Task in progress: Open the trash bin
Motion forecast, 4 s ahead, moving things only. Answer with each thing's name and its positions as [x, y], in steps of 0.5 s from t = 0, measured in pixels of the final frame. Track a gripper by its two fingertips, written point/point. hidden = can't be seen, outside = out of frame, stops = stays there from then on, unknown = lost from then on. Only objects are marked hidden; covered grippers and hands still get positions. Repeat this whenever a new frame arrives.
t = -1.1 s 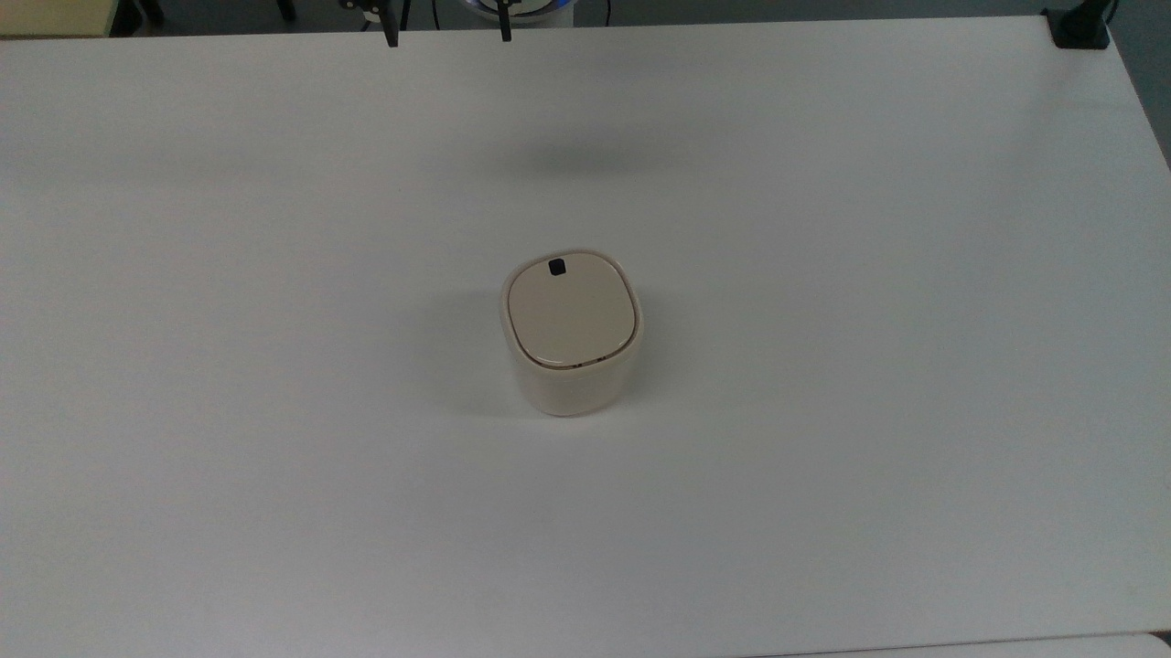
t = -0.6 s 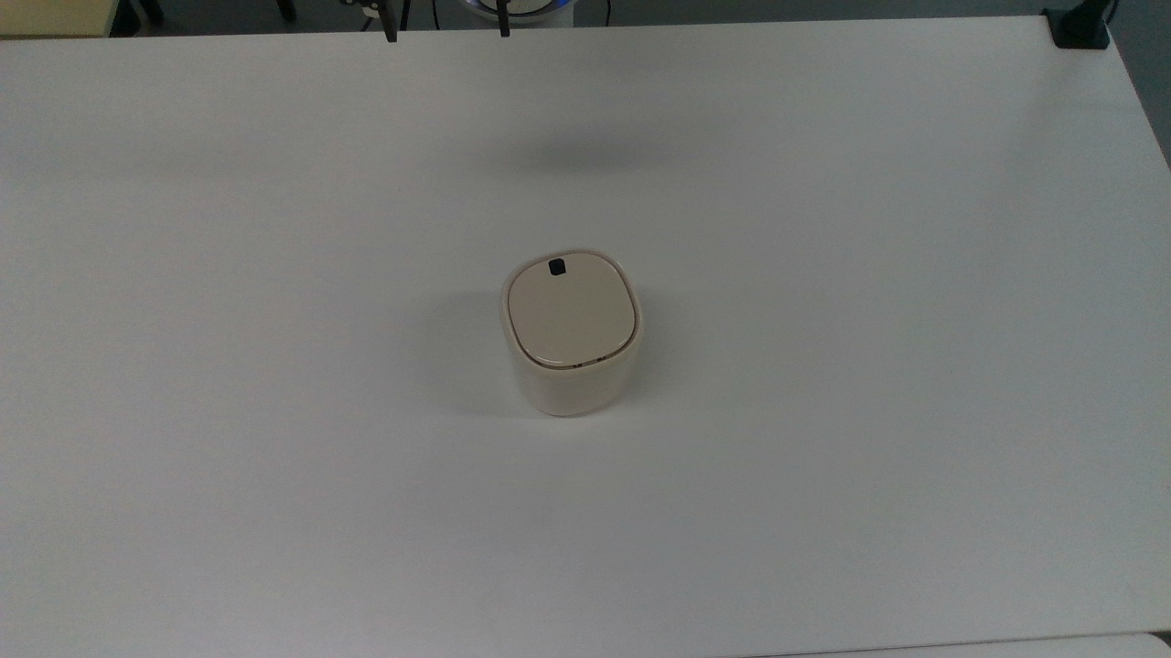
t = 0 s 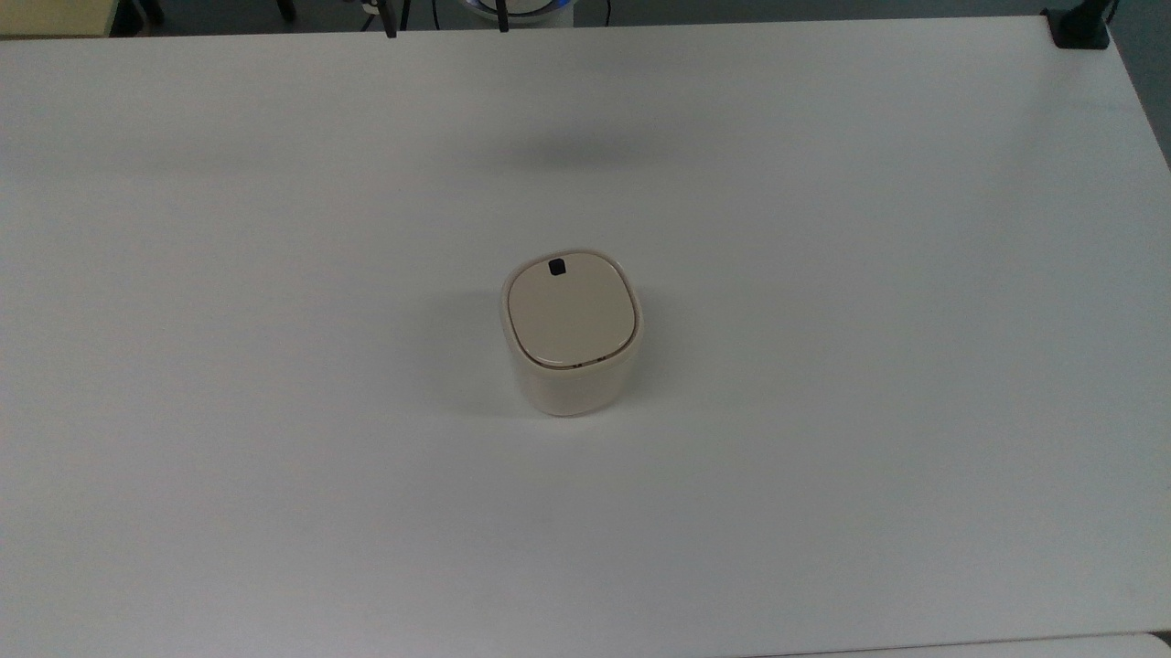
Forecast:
gripper: [403, 37]/[503, 32] [422, 45]/[476, 42] [443, 47]/[456, 46] [487, 126]/[500, 124] [538, 219]/[547, 218] [563, 287]/[563, 286] [565, 290]/[565, 290] [517, 194]/[520, 194] [436, 97]/[446, 98]

